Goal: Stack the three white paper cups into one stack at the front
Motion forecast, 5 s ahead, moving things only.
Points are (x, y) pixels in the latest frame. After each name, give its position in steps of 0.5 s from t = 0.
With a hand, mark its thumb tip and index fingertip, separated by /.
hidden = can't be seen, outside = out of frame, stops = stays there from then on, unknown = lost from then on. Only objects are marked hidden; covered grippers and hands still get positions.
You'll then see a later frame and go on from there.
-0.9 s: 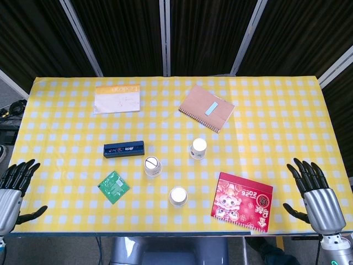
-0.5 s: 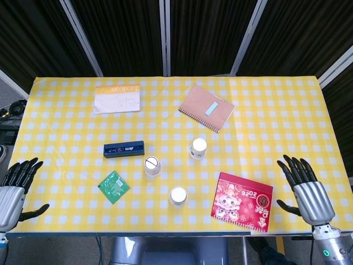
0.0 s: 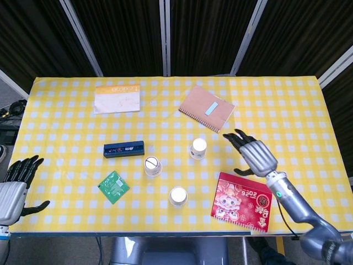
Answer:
white paper cup: (198, 149) (198, 149) (199, 149) (197, 149) (192, 166) (183, 187) (179, 195) stops
left robot hand: (50, 202)/(44, 159) (48, 199)/(41, 156) (47, 198)/(40, 155) (48, 198)/(42, 156) (51, 201)/(46, 158) (52, 203)/(48, 160) (53, 203)/(50, 160) (54, 204)/(51, 160) (54, 202)/(51, 159) (66, 195)/(65, 154) (108, 181)/(122, 144)
right robot hand: (234, 170)/(223, 135) (209, 160)/(199, 133) (198, 155)/(189, 134) (197, 153)/(191, 137) (194, 171)/(186, 157) (189, 195)/(177, 182) (184, 203)/(171, 191) (183, 203)/(167, 190) (197, 202)/(172, 182) (235, 190)/(214, 160) (270, 191)/(266, 154)

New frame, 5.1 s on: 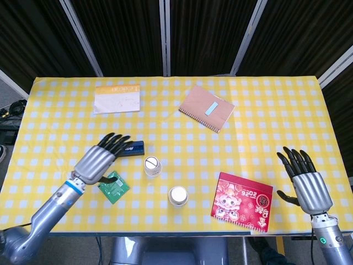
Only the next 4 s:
white paper cup with black line: (153, 166) (153, 166) (152, 166) (154, 162) (171, 178) (178, 193) stops
left robot hand: (117, 178)/(133, 142) (150, 174)/(168, 153) (152, 174)/(164, 155) (152, 170)/(164, 151) (166, 188)/(180, 169) (173, 201)/(191, 184) (176, 203)/(196, 185) (176, 202)/(205, 178) (152, 186)/(172, 153)
right robot hand: (277, 192)/(277, 153) (282, 188)/(285, 149) (283, 188)/(287, 148) (284, 187)/(288, 147) (285, 188)/(288, 147) (285, 188)/(289, 148) (285, 188)/(289, 148) (284, 189)/(288, 149) (283, 190)/(286, 150)

